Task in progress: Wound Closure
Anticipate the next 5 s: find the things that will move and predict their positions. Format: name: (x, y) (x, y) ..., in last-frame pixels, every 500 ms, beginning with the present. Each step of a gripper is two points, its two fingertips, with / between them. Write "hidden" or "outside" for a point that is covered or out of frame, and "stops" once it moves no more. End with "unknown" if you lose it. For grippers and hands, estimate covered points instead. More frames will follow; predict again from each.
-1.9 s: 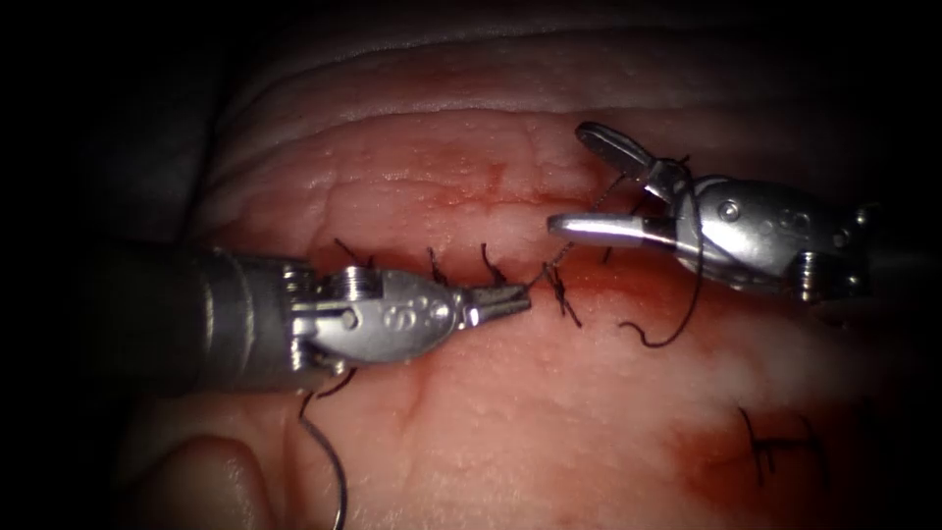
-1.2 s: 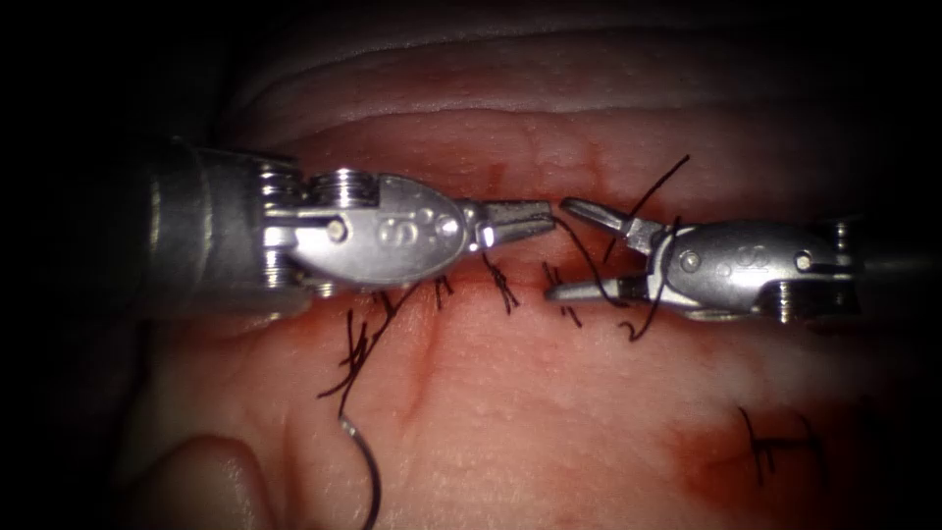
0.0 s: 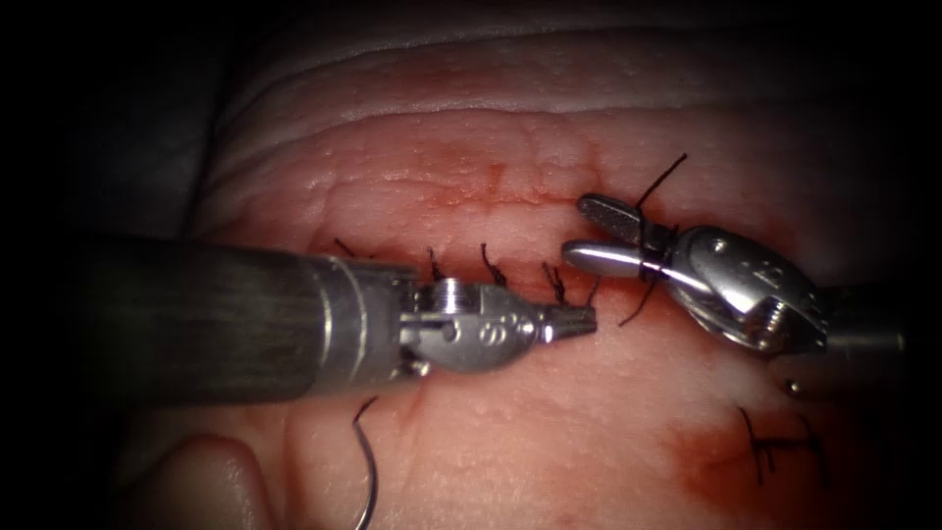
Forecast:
curved metal suture needle: (365, 480) (393, 477) (420, 466) (447, 425) (474, 384) (498, 337) (517, 281) (546, 199) (544, 163) (542, 128) (510, 146)
black suture thread: (570, 291) (591, 275) (606, 259) (597, 241) (588, 224) (580, 204) (574, 180) (584, 180) (587, 188) (590, 196) (558, 199)
left gripper: (595, 312)/(596, 325) (619, 268)/(621, 281) (636, 222)/(637, 235) (619, 170)/(620, 183) (603, 118)/(603, 130) (586, 64)/(586, 75) (567, 6)/(567, 18) outside outside outside outside
right gripper: (564, 252)/(580, 203) (602, 222)/(625, 184) (631, 209)/(657, 180) (618, 257)/(638, 236) (606, 306)/(619, 292) (603, 346)/(612, 336) (612, 371)/(621, 362) (615, 390)/(626, 380) (610, 397)/(622, 386) (605, 404)/(618, 392) (622, 399)/(657, 365)

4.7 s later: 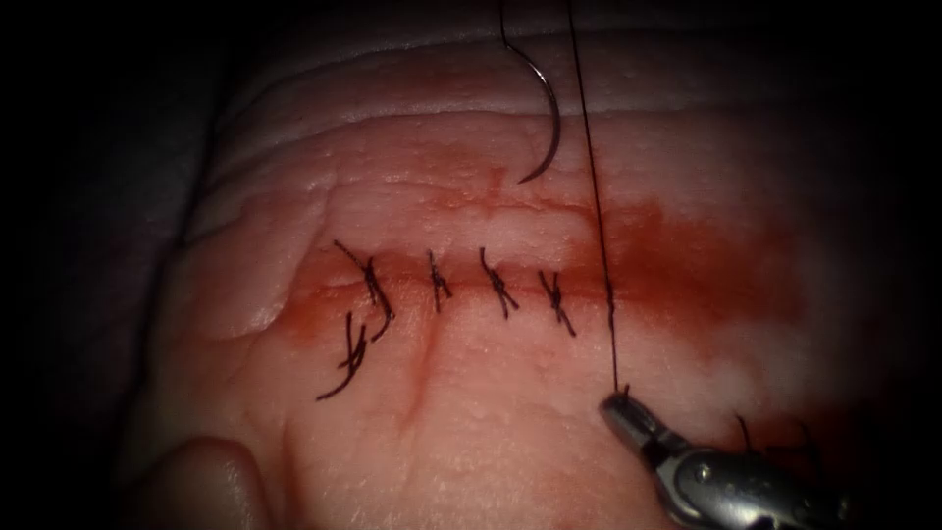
curved metal suture needle: (542, 113) (489, 167) (450, 198) (429, 221) (415, 257) (412, 289) (433, 276) (449, 274) (458, 278) (452, 283) (449, 286)
black suture thread: (592, 199) (535, 199) (517, 223) (522, 255) (528, 285) (542, 280) (570, 277) (599, 283) (620, 292) (617, 303) (616, 308)
left gripper: outside (521, 34)/(518, 44) (518, 98)/(515, 110) (509, 170)/(506, 183) (497, 222)/(494, 236) (490, 284)/(489, 299) (543, 324)/(543, 339) (575, 310)/(575, 325) (593, 287)/(593, 301) (594, 279)/(593, 292) (592, 273)/(591, 287)
right gripper: (603, 406)/(617, 395) (634, 394)/(684, 345) (630, 349)/(661, 317) (544, 314)/(553, 302) (481, 274)/(490, 259) (508, 208)/(519, 193) (529, 150)/(538, 134) (597, 199)/(598, 183) (659, 272)/(656, 257) (649, 327)/(653, 327) (640, 354)/(670, 384)

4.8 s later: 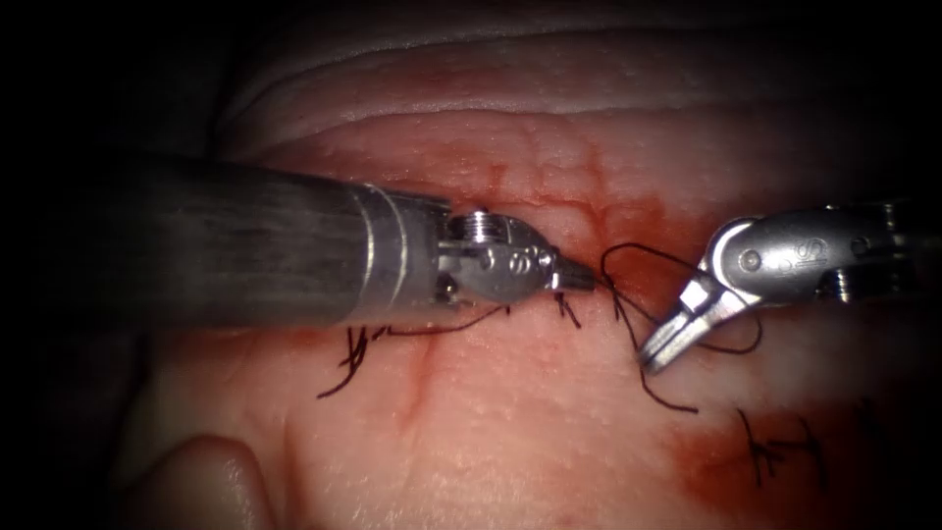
curved metal suture needle: (449, 286) (449, 286) (449, 284) (453, 283) (458, 283) (459, 283) (459, 283) (462, 283) (463, 276) (470, 303) (481, 355)
black suture thread: (615, 309) (618, 306) (616, 312) (619, 317) (623, 320) (623, 323) (619, 326) (618, 330) (584, 341) (573, 355) (583, 371)
left gripper: (595, 274)/(593, 287) (589, 272)/(587, 286) (586, 278)/(585, 291) (581, 285)/(579, 298) (574, 291)/(573, 304) (573, 293)/(571, 306) (570, 295)/(569, 309) (566, 318)/(565, 332) (552, 396)/(551, 410) outside outside
right gripper: (643, 361)/(651, 370) (636, 343)/(699, 406) (641, 366)/(703, 424) (648, 388)/(682, 420) (651, 392)/(661, 401) (632, 383)/(682, 424) (613, 386)/(673, 439) (620, 390)/(641, 410) (618, 325)/(626, 337) (613, 281)/(618, 287) (610, 260)/(611, 257)

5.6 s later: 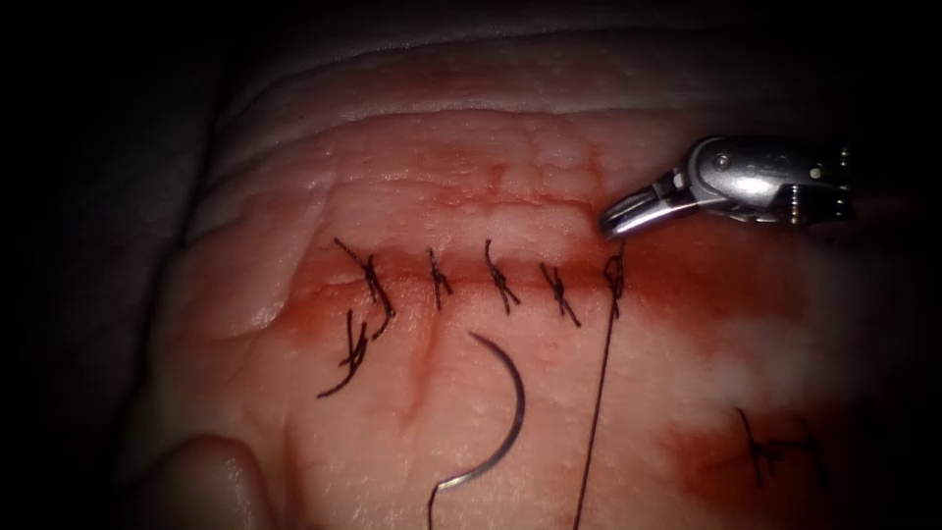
curved metal suture needle: (495, 417) (484, 438) (475, 455) (474, 456) (453, 412) (448, 377) (437, 353) (480, 368) (487, 416) (493, 420) (496, 417)
black suture thread: (595, 390) (601, 382) (604, 375) (603, 375) (603, 375) (610, 317) (605, 284) (602, 305) (597, 321) (588, 314) (582, 307)
left gripper: outside outside outside outside (626, 483)/(621, 506) (637, 296)/(632, 319) (606, 194)/(603, 216) (580, 244)/(577, 262) (584, 312)/(582, 330) stops
right gripper: (606, 236)/(602, 221) (599, 234)/(594, 221) (593, 233)/(587, 220) (587, 227)/(583, 213) (671, 240)/(648, 165) (626, 285)/(620, 255) (590, 297)/(592, 280) (578, 278)/(583, 262) (566, 243)/(573, 226) (548, 226)/(583, 179) (535, 218)/(581, 158)

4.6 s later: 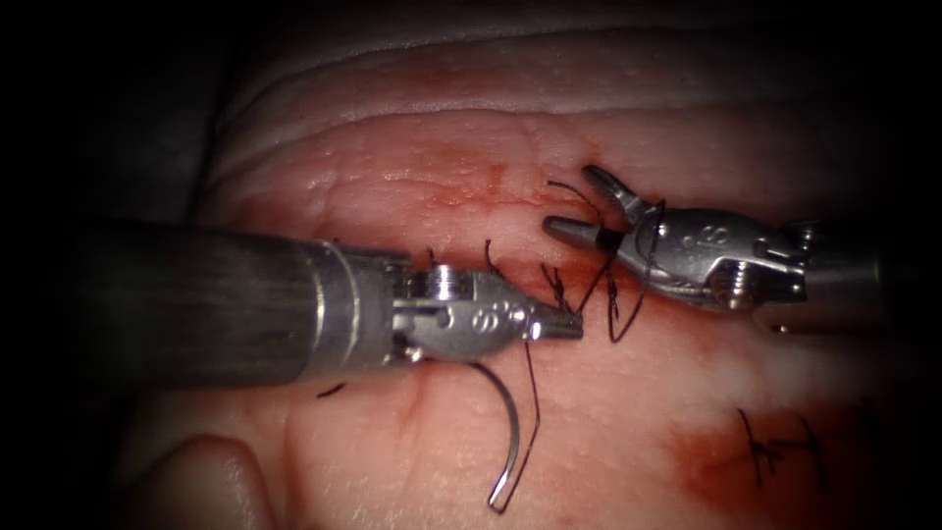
curved metal suture needle: (495, 418) (496, 417) (493, 411) (481, 356) (469, 300) (460, 241) (467, 173) (471, 137) (463, 152) (461, 174) (458, 196)
black suture thread: (586, 312) (581, 306) (577, 306) (575, 257) (573, 208) (573, 168) (581, 163) (583, 171) (561, 176) stops
left gripper: (583, 318)/(581, 334) (581, 317)/(580, 333) (574, 314)/(573, 330) (564, 212)/(562, 226) (554, 111)/(550, 122) (546, 29)/(542, 38) outside outside outside outside outside
right gripper: (545, 224)/(586, 169) (533, 216)/(580, 155) (555, 185)/(564, 174) (572, 223)/(582, 211) (590, 260)/(599, 248) (606, 297)/(616, 285) (613, 329)/(623, 316) (611, 349)/(621, 336) (610, 355)/(624, 339) (604, 328)/(631, 294) (599, 301)/(637, 249)

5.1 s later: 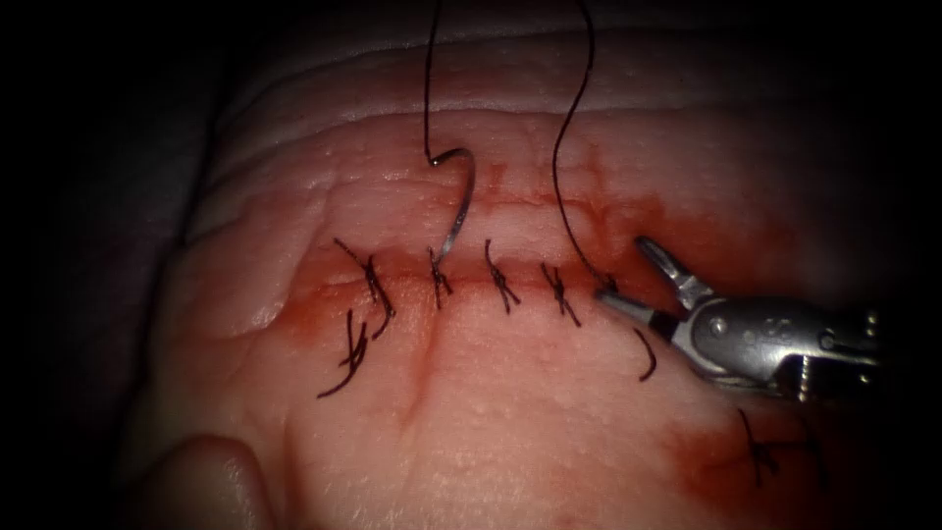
curved metal suture needle: (458, 200) (474, 216) (490, 231) (495, 240) (499, 247) (508, 233) (527, 185) (513, 152) (486, 150) (464, 162) (447, 184)
black suture thread: (558, 174) (567, 174) (575, 174) (583, 175) (591, 176) (605, 155) (627, 102) (630, 72) (589, 61) (527, 52) (419, 66)
left gripper: outside outside outside outside outside outside outside (596, 16)/(593, 26) (546, 12)/(540, 64) (462, 4)/(450, 127) (331, 18)/(311, 127)
right gripper: (598, 296)/(639, 240) (571, 281)/(619, 223) (545, 266)/(599, 205) (547, 249)/(586, 205) (555, 232)/(575, 208) (597, 226)/(614, 205) (690, 238)/(730, 190) (726, 247)/(774, 187) (725, 251)/(772, 188) stops

